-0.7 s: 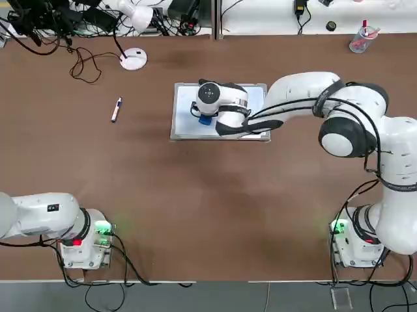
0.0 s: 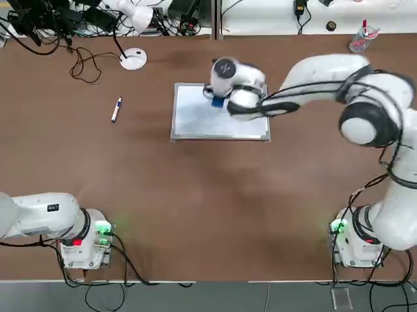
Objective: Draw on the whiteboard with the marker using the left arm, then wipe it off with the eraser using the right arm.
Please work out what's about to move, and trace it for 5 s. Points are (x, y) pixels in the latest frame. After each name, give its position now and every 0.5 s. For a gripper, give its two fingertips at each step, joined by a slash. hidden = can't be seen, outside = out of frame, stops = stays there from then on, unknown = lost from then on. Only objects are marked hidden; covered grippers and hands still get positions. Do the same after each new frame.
blue eraser: (220, 97) (261, 86) (299, 85) (329, 82) (337, 88) (334, 100) (335, 103) (335, 104) stops
right gripper: (213, 95)/(226, 98) (254, 85)/(268, 87) (292, 86)/(306, 84) (323, 83)/(336, 79) (330, 89)/(343, 85) (327, 101)/(340, 97) (328, 104)/(341, 100) (327, 104)/(345, 100) (325, 103)/(349, 99) (322, 86)/(349, 84) (337, 55)/(364, 54)

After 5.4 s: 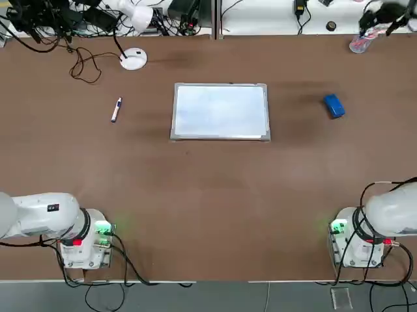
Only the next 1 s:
right gripper: (360, 37)/(388, 36) (382, 15)/(412, 18) (393, 3)/(416, 6)

